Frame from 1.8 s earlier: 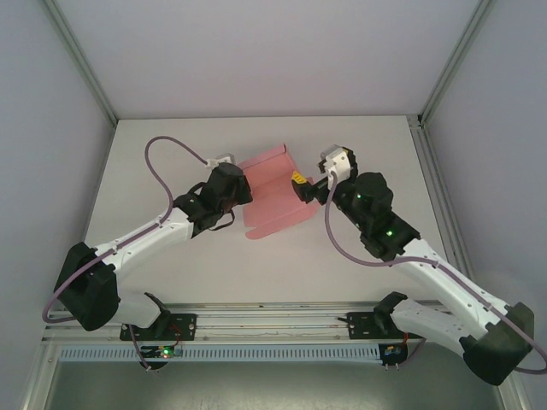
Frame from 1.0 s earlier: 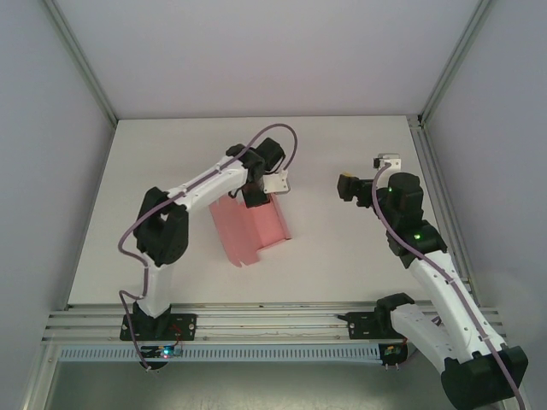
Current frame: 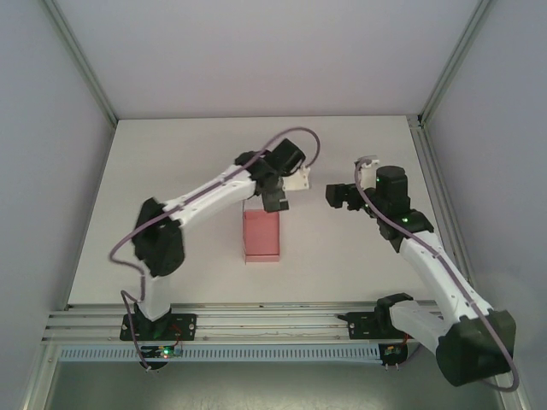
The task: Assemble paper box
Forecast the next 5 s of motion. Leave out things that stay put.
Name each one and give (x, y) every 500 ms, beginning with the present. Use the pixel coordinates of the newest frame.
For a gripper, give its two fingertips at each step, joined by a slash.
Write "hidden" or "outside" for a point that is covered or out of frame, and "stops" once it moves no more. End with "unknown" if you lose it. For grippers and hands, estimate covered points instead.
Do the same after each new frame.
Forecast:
pink paper box: (260, 232) (260, 232) (260, 232) (257, 219) (257, 211) (258, 211) (261, 211) (260, 212) (259, 209) (258, 202) (260, 189)
robot's left gripper: (274, 168)/(280, 199) (159, 170)/(194, 165) (150, 196)/(183, 186) (150, 197)/(183, 187) (162, 196)/(194, 188) (204, 194)/(230, 201) (222, 189)/(237, 198) (223, 197)/(236, 206) (223, 203)/(230, 208) (223, 193)/(224, 193) (236, 180)/(237, 180)
robot's right gripper: (329, 185)/(358, 180) (263, 203)/(277, 188) (257, 215)/(268, 201) (270, 208)/(271, 207) (282, 215)/(284, 215) (286, 201)/(305, 195) (285, 186)/(297, 170) (283, 193)/(291, 176) (280, 186)/(283, 173) (276, 184)/(277, 183) (282, 171)/(282, 171)

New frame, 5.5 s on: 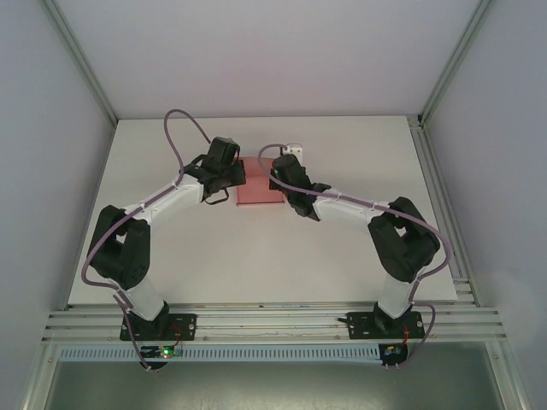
pink paper box: (260, 181) (259, 190) (257, 201) (256, 204) (255, 206) (252, 206) (254, 210) (256, 212) (256, 212) (258, 211) (261, 211)
robot's left gripper: (237, 171)/(238, 170) (238, 181)/(238, 181) (238, 192)/(239, 192) (218, 205)/(245, 203) (206, 195)/(231, 181) (218, 209)/(240, 196) (223, 210)/(241, 200) (229, 210)/(246, 202) (230, 213)/(246, 204) (223, 210)/(242, 202) (235, 204)/(247, 200)
robot's right gripper: (278, 166)/(279, 166) (278, 178)/(279, 178) (279, 192)/(280, 192) (278, 194)/(278, 194) (276, 195)/(277, 195) (263, 212)/(275, 207) (254, 242)/(273, 220) (267, 213)/(291, 200) (267, 211)/(293, 207) (274, 208)/(300, 204) (287, 198)/(312, 198)

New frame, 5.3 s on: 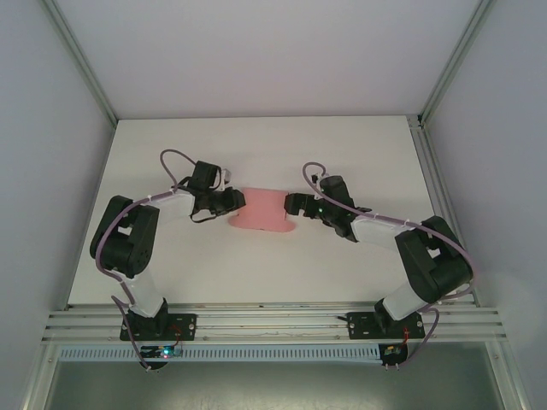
pink paper box: (262, 210) (266, 208) (269, 206) (283, 193) (291, 189) (294, 189) (288, 207) (270, 222) (268, 225) (267, 227) (265, 229)
robot's left gripper: (240, 203)/(245, 201) (245, 206)/(247, 205) (246, 206)/(249, 204) (240, 175)/(261, 183) (273, 188)/(286, 220) (277, 187)/(282, 205) (274, 202)/(277, 214) (252, 220)/(254, 231) (254, 222)/(256, 234) stops
robot's right gripper: (287, 199)/(311, 201) (281, 202)/(298, 207) (278, 200)/(285, 204) (289, 187)/(295, 193) (302, 181)/(306, 190) (302, 181)/(306, 192) (313, 166)/(331, 185) (312, 196)/(337, 188) (288, 214)/(304, 196) (288, 214)/(300, 201) (291, 213)/(299, 204)

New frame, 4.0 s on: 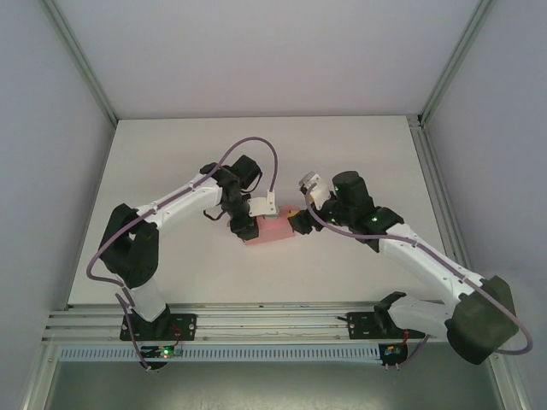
robot's left gripper: (254, 222)/(256, 234) (254, 222)/(256, 235) (254, 223)/(256, 235) (254, 223)/(257, 235) (254, 222)/(258, 233) (256, 216)/(261, 229) (257, 218)/(262, 231) (258, 217)/(263, 230) (260, 216)/(267, 232) (250, 196)/(266, 218) (238, 214)/(250, 222)
robot's right gripper: (288, 214)/(304, 196) (289, 214)/(300, 201) (291, 213)/(299, 204) (289, 211)/(289, 210) (287, 210)/(287, 210) (290, 212)/(290, 212) (289, 212)/(289, 212) (290, 212)/(290, 212) (294, 216)/(294, 216) stops

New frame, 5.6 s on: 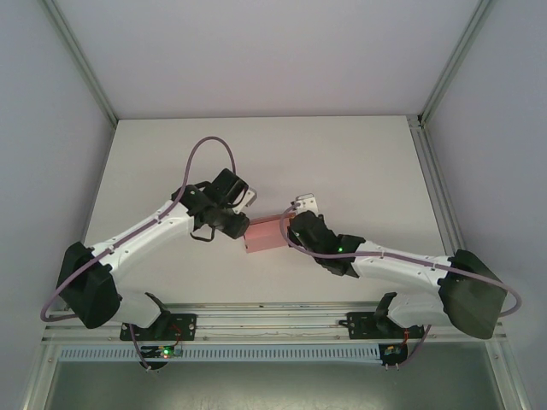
robot's left gripper: (236, 220)/(243, 225) (242, 223)/(242, 223) (245, 220)/(245, 220) (246, 217)/(246, 217) (245, 215)/(245, 215) (245, 211)/(245, 211) (239, 215)/(240, 215) (241, 220)/(241, 220) (243, 231)/(243, 231) (236, 236)/(250, 237) (217, 230)/(241, 216)

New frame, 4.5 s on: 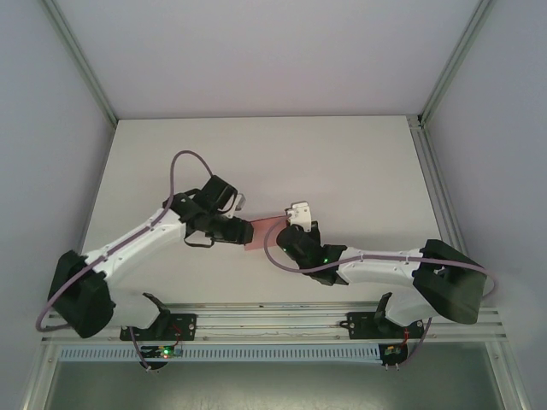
pink paper box: (268, 231) (264, 231) (262, 232) (262, 233) (263, 233) (264, 230) (267, 226) (271, 222) (271, 223) (271, 224) (269, 212)
robot's left gripper: (235, 234)/(251, 236) (217, 231)/(240, 216) (233, 228)/(248, 213) (237, 227)/(247, 218) (237, 227)/(246, 219) (240, 225)/(247, 220) (243, 216)/(250, 214) (247, 209)/(254, 208) (230, 206)/(258, 204) (166, 204)/(196, 192) (157, 213)/(186, 199)
robot's right gripper: (291, 219)/(291, 219) (289, 219)/(289, 219) (285, 218)/(285, 218) (271, 225)/(292, 217) (279, 209)/(302, 206) (283, 212)/(289, 212) (286, 208)/(288, 208) (288, 207)/(292, 207) (267, 196)/(293, 185) (262, 223)/(265, 190) (269, 220)/(270, 207)

